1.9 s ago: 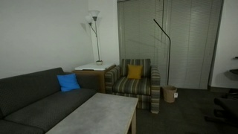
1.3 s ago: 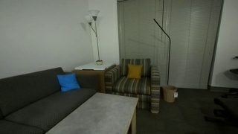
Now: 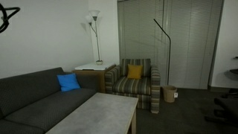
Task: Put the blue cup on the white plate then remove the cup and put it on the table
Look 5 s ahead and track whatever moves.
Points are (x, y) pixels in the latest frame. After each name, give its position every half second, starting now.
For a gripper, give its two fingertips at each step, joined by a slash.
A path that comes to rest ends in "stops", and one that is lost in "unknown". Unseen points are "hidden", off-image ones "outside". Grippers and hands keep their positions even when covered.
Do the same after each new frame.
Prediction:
black robot gripper: outside outside (17, 99)/(0, 100) (16, 100)/(0, 100) (22, 106)/(0, 108) (31, 112)/(3, 115) (35, 115)/(6, 118) (34, 116)/(6, 119) (36, 124)/(11, 126) (38, 130)/(14, 131) outside

